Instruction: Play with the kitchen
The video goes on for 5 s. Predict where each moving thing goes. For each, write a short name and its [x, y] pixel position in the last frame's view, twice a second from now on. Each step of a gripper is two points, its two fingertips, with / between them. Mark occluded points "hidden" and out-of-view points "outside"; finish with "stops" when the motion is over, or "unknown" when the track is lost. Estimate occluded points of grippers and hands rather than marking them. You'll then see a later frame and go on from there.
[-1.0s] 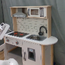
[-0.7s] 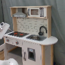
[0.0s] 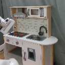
small steel pot: [35, 38] [35, 38] [35, 38] [35, 38] [35, 38] [35, 38] [35, 38] [35, 38] [35, 38] [35, 38] [35, 36]
white robot gripper: [16, 28]/[11, 33] [19, 27]/[14, 32] [23, 27]/[18, 32] [27, 28]/[22, 32] [31, 29]/[25, 32] [34, 31]/[27, 34] [35, 34]/[28, 36] [35, 37]/[29, 38] [33, 39]/[30, 39] [32, 37]/[31, 38] [31, 35]/[31, 36]

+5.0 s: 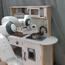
small steel pot: [35, 36] [32, 31] [28, 29] [24, 28] [21, 27] [20, 27] [18, 27] [18, 27] [17, 27] [16, 28] [16, 29]
white robot gripper: [31, 35]/[31, 36] [28, 31]/[27, 31] [24, 29]/[23, 29] [21, 29]/[20, 29] [18, 28]/[18, 29] [17, 28]/[16, 28] [15, 28]/[15, 29] [15, 28]/[14, 29] [14, 28]/[14, 29] [14, 29]/[13, 29] [13, 29]/[12, 30]

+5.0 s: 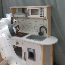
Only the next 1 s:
small steel pot: [16, 29] [16, 30] [15, 31]
white robot gripper: [13, 29]/[12, 30] [13, 30]/[12, 30] [12, 31]/[12, 31]

